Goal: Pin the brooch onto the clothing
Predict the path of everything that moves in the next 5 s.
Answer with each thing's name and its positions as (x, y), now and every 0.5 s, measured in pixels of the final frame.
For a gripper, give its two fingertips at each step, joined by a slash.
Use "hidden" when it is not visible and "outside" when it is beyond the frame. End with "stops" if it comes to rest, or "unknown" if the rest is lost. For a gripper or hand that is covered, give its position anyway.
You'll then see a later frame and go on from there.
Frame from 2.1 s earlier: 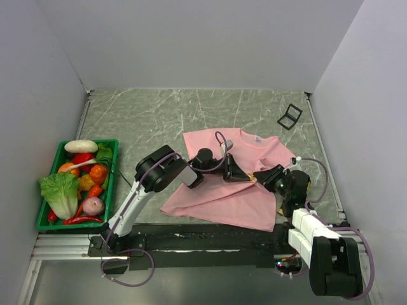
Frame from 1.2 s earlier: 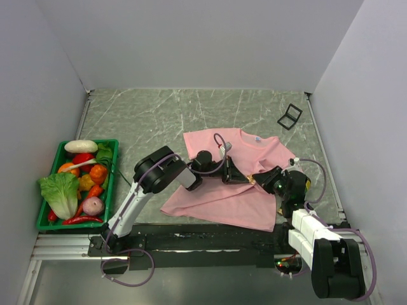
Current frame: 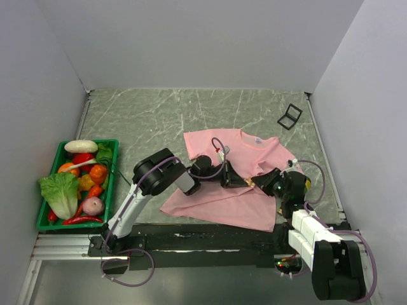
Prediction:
flower brooch: (249, 182) (249, 184) (249, 186) (248, 188) (247, 188) (247, 188) (247, 188) (248, 188) (248, 188) (250, 190) (255, 195)
robot's left gripper: (248, 185)/(248, 185) (247, 186)/(247, 186) (247, 187)/(247, 187) (246, 190)/(246, 190) (246, 191)/(246, 191) (246, 190)/(246, 190) (246, 190)/(246, 190) (246, 190)/(246, 190) (246, 191)/(246, 191) (247, 192)/(247, 192) (251, 201)/(251, 201)

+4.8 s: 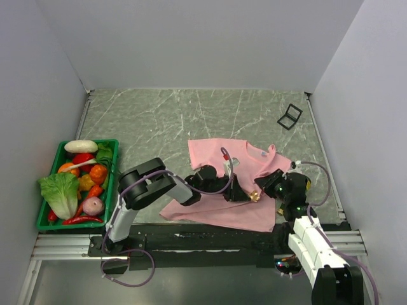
flower brooch: (254, 196) (256, 193) (257, 191) (257, 192) (257, 193) (252, 186) (240, 171) (231, 161) stops
pink T-shirt: (232, 186) (233, 185) (234, 186) (235, 185) (234, 183) (230, 177) (221, 167) (216, 162) stops
robot's left gripper: (250, 199)/(251, 199) (245, 189)/(252, 195) (232, 161)/(245, 168) (215, 145)/(232, 151) (206, 138)/(223, 146) (214, 138)/(214, 138) (192, 127)/(192, 127) (184, 125)/(185, 125) (184, 124)/(185, 124) (185, 121)/(185, 121) (183, 121)/(183, 121)
robot's right gripper: (256, 179)/(258, 180) (257, 168)/(265, 173) (258, 164)/(266, 170) (263, 166)/(272, 172) (263, 166)/(272, 171) (263, 163)/(273, 169) (264, 151)/(275, 157) (262, 128)/(272, 133) (256, 125)/(266, 129) (252, 124)/(262, 126) (256, 128)/(259, 129)

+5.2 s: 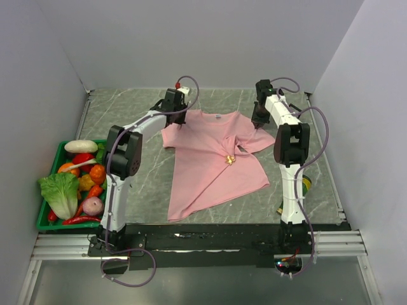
flower brooch: (230, 159) (218, 149) (223, 129) (229, 142) (220, 146) (215, 133) (213, 128) (213, 128) (213, 128) (213, 130) (213, 136)
pink T-shirt: (215, 161) (212, 146) (215, 126) (217, 126) (213, 127) (206, 134) (204, 138) (204, 138) (204, 138) (204, 138) (203, 142)
robot's left gripper: (182, 119)/(182, 119) (176, 95)/(176, 95) (167, 81)/(167, 81) (168, 81)/(168, 82) (159, 76)/(160, 76) (162, 88)/(162, 88) (146, 76)/(165, 80) (173, 103)/(192, 107) (186, 164)/(203, 169) (184, 175)/(201, 178) (185, 185)/(201, 189)
robot's right gripper: (257, 128)/(257, 128) (268, 113)/(268, 113) (286, 96)/(286, 96) (302, 95)/(302, 95) (282, 92)/(282, 92) (260, 87)/(260, 87) (251, 82)/(266, 85) (241, 115)/(256, 117) (245, 169)/(259, 172) (251, 180)/(255, 181) (253, 186)/(253, 186)

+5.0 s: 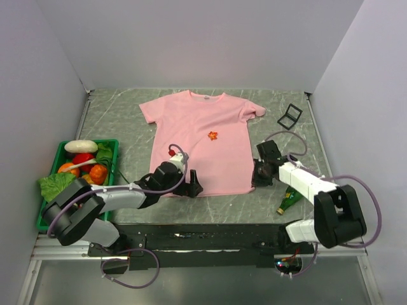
flower brooch: (213, 135) (214, 140) (214, 140) (214, 140) (214, 140) (214, 140) (214, 140) (214, 143) (214, 144) hidden (214, 144)
robot's left gripper: (185, 184)/(202, 188) (178, 184)/(196, 188) (232, 173)/(249, 184) (217, 176)/(235, 186) (179, 169)/(197, 171) (167, 180)/(184, 177) (164, 179)/(180, 175) (160, 180)/(176, 174) (159, 172)/(176, 169) (225, 172)/(242, 180) (239, 182)/(253, 194)
robot's right gripper: (253, 185)/(253, 185) (252, 178)/(262, 181) (253, 139)/(268, 143) (245, 162)/(258, 165) (229, 187)/(239, 188) (227, 190)/(234, 191) (233, 190)/(234, 190) (252, 201)/(253, 201) (253, 185)/(269, 191) (258, 124)/(267, 128) (260, 119)/(267, 123)

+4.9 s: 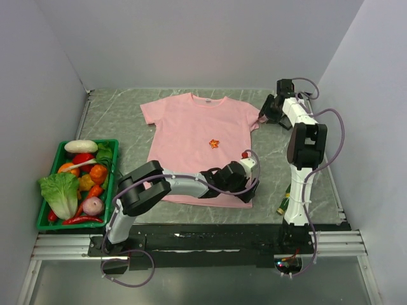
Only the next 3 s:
robot's left gripper: (239, 182)/(254, 195) (240, 184)/(252, 194) (240, 187)/(251, 196) (238, 189)/(248, 196) (233, 187)/(248, 198) (171, 129)/(188, 128) (133, 126)/(153, 122)
robot's right gripper: (259, 118)/(267, 122) (262, 113)/(268, 117) (262, 116)/(262, 117) (267, 107)/(267, 107) (265, 104)/(276, 111) (277, 111)/(291, 117) (286, 128)/(302, 134)

